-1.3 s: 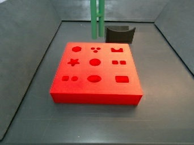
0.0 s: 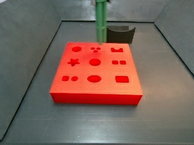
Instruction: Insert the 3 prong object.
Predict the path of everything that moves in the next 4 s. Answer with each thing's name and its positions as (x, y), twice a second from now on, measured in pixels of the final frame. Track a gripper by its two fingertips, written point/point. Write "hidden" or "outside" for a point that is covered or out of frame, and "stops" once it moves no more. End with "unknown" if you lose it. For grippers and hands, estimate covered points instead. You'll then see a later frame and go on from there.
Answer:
green three-prong peg: (101, 17) (100, 19) (99, 21) (97, 24) (98, 24) (98, 25) (97, 28) (95, 35) (98, 41)
gripper: (106, 3)/(94, 5) (101, 9)/(89, 11) (102, 11)/(91, 13) (104, 12)/(92, 14) (104, 12)/(92, 14) (105, 13)/(93, 15) (102, 15)/(91, 17) (101, 21)/(90, 23) (105, 32)/(94, 34)

